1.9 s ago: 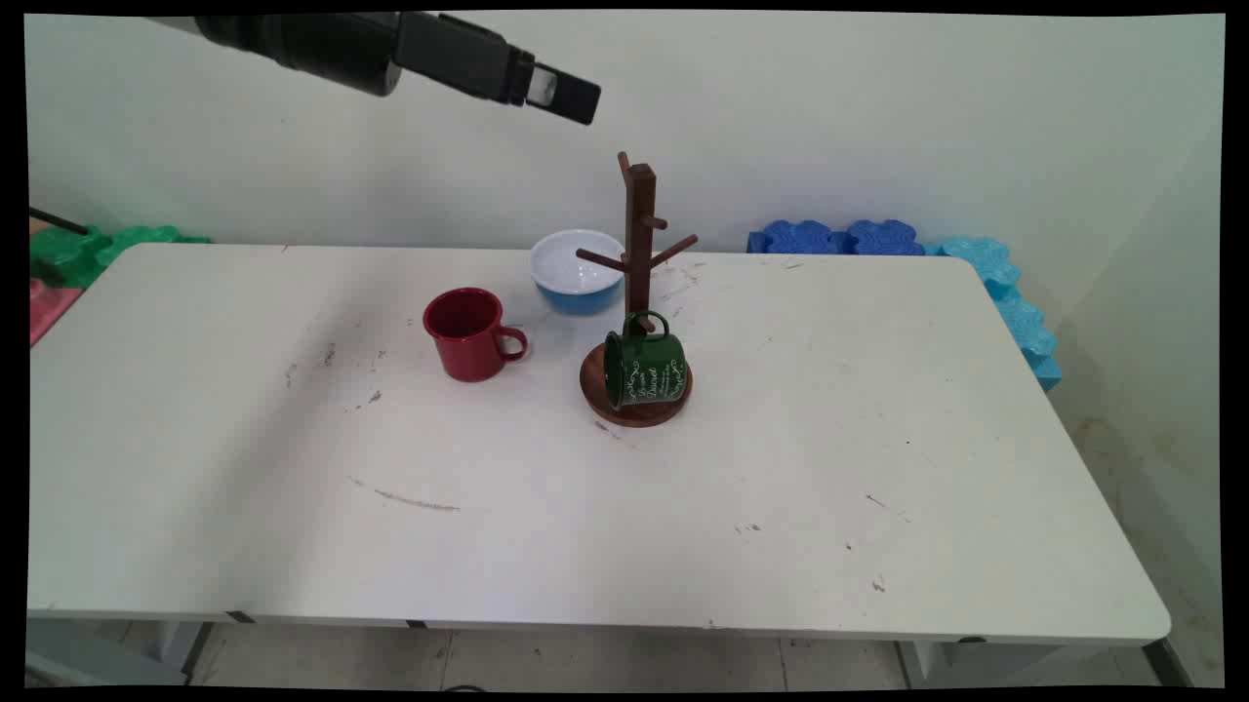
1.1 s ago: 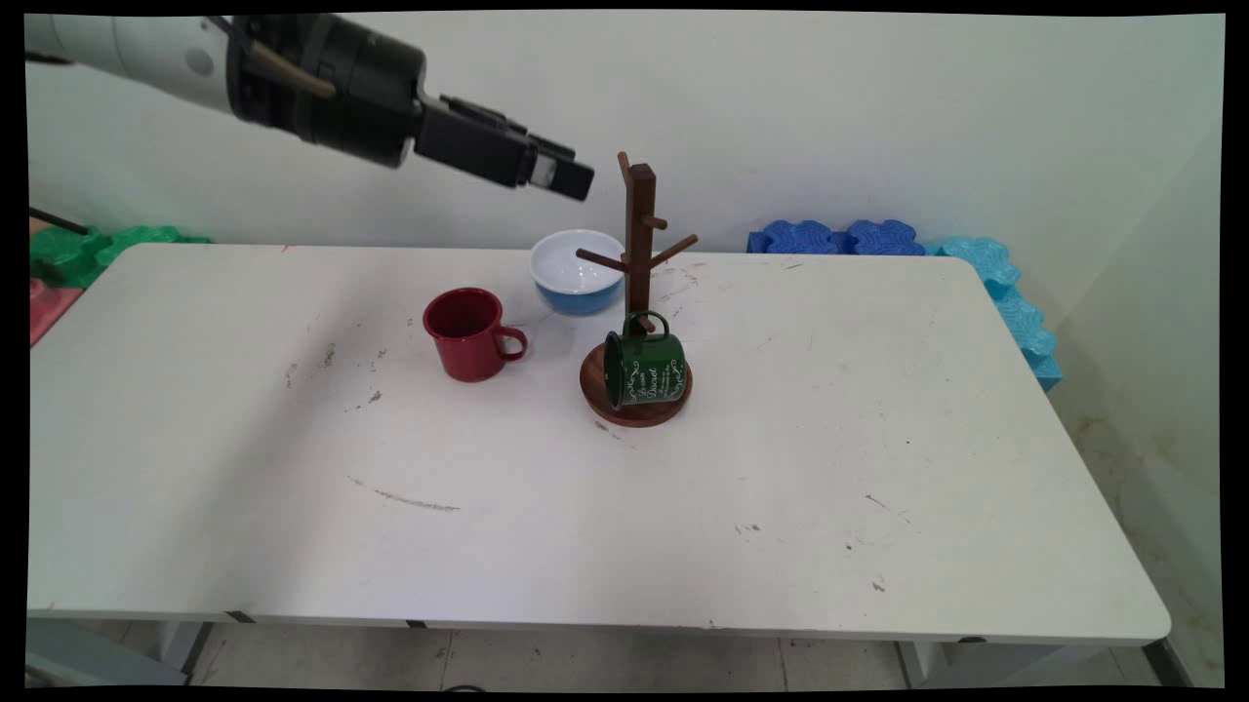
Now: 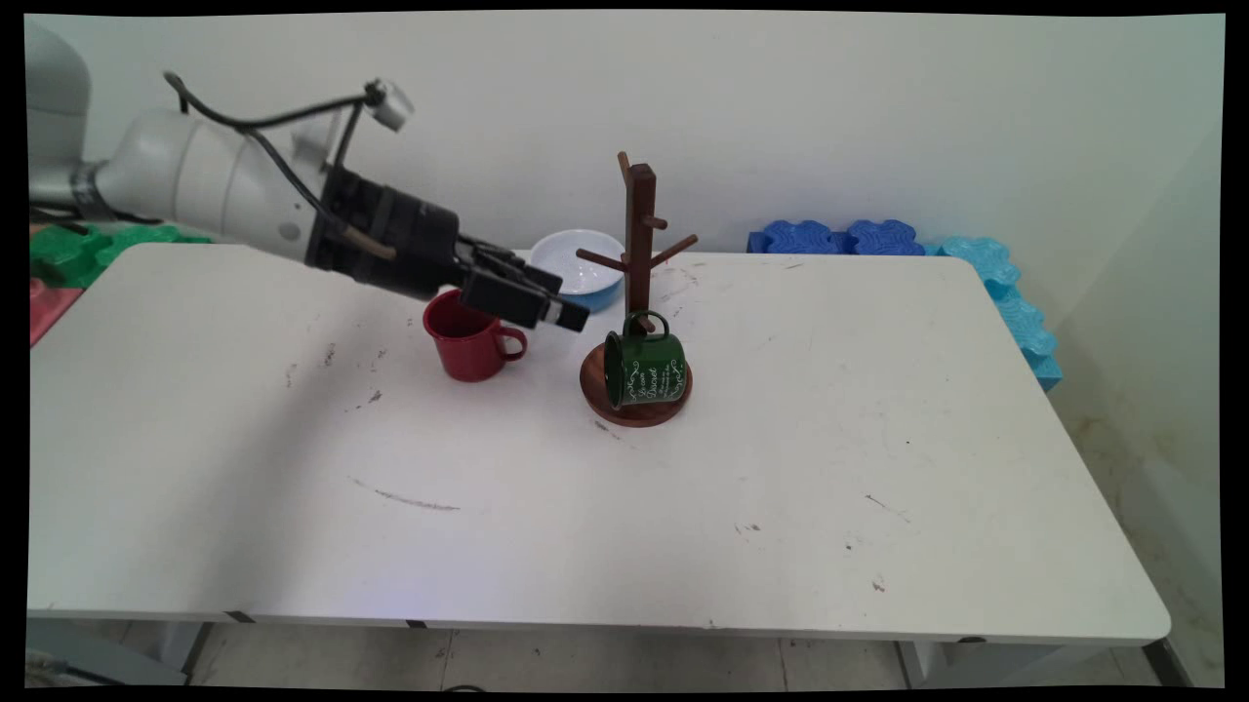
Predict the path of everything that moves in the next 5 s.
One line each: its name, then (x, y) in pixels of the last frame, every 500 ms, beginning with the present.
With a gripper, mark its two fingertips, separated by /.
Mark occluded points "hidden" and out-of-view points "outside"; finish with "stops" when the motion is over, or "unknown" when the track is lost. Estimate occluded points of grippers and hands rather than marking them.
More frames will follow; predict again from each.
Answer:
black robot gripper: (586, 320)/(560, 285) (602, 347)/(579, 309) (619, 374)/(599, 334) (635, 400)/(618, 357) (650, 403)/(632, 358) (664, 407)/(646, 360) (672, 404)/(656, 366) (667, 394)/(660, 374) stops

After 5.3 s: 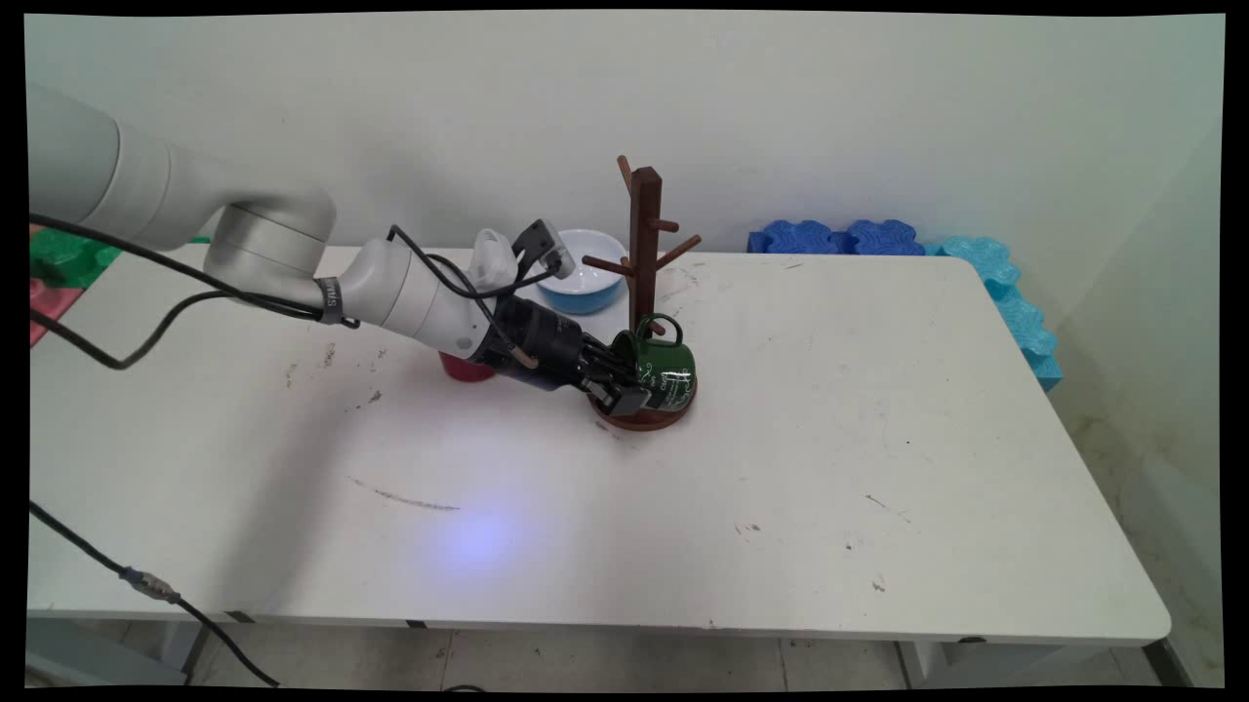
green patterned mug: (658, 371) (659, 374) (661, 381) (653, 389) (619, 392) (580, 390) (540, 387) (504, 385) (475, 386) (452, 393) (444, 405)
black robot gripper: (662, 400)/(658, 380) (662, 405)/(659, 386) (663, 412)/(661, 392) (652, 420)/(650, 400) (612, 423)/(614, 403) (570, 422)/(573, 403) (528, 420)/(531, 402) (488, 418)/(493, 401) (457, 420)/(463, 402) (435, 426)/(441, 408) (426, 442)/(434, 418)

